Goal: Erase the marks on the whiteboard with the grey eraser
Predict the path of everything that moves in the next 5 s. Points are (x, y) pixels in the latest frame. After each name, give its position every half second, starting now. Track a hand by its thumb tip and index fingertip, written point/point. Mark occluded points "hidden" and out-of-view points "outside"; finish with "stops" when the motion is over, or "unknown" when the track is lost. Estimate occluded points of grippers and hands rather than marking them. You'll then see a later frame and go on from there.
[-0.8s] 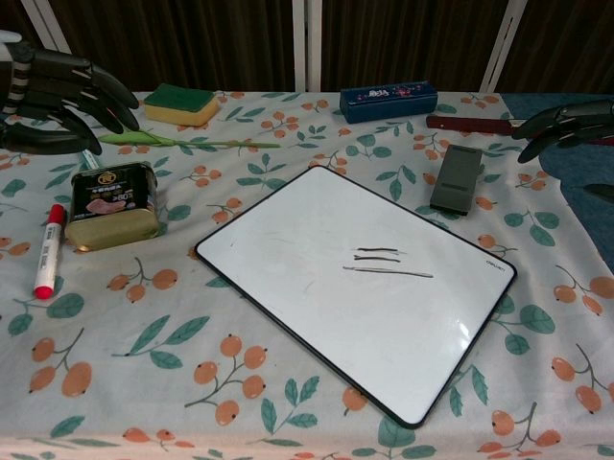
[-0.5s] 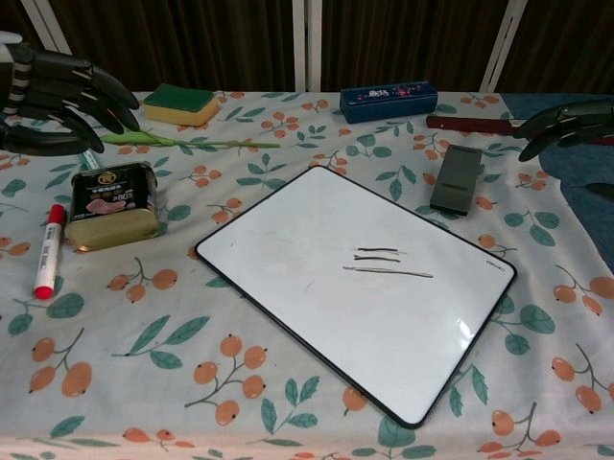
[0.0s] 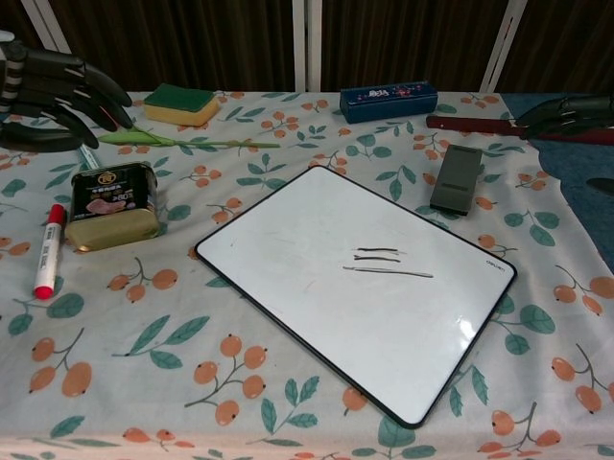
grey eraser: (457, 179) (457, 179) (457, 179) (457, 179) (459, 181) (461, 182) (462, 182) (462, 175) (461, 196) (478, 255) (448, 275)
left robot hand: (83, 142)/(98, 147) (71, 145)/(85, 149) (53, 145)/(65, 146) (56, 158)/(67, 157) (52, 160)/(63, 158) (48, 163)/(60, 161) (50, 162)/(62, 164) (52, 161)/(64, 166) (54, 167)/(63, 166) (55, 165)/(63, 162) (49, 157)/(58, 154)
right robot hand: (587, 182)/(521, 137) (574, 137)/(507, 96) (494, 159)/(437, 125) (493, 192)/(428, 149) (485, 196)/(421, 153) (477, 200)/(415, 157) (474, 197)/(427, 166) (473, 188)/(435, 166) (479, 209)/(430, 187) (501, 267)/(447, 245) (469, 285)/(418, 262)

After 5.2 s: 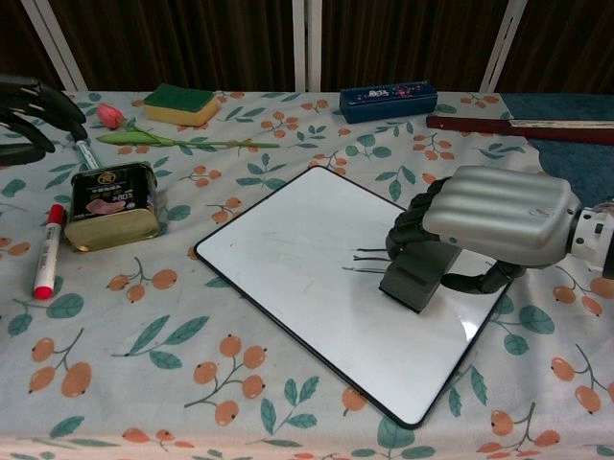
grey eraser: (421, 271) (350, 243) (334, 244) (410, 278) (449, 282) (388, 236) (358, 193) (446, 148) (517, 169) (518, 182) (518, 182)
left robot hand: (45, 152)/(55, 150) (24, 130)/(35, 135) (8, 127)/(21, 134) (34, 141)/(44, 146) (35, 144)/(44, 149) (7, 137)/(17, 141) (0, 139)/(7, 143) (0, 141)/(10, 144) (0, 141)/(9, 144) (0, 131)/(0, 134) outside
right robot hand: (441, 280)/(391, 257) (367, 253)/(321, 231) (351, 253)/(305, 232) (431, 287)/(377, 267) (468, 291)/(413, 271) (401, 248)/(355, 221) (371, 206)/(328, 177) (456, 163)/(416, 133) (527, 186)/(482, 147) (536, 204)/(466, 137) outside

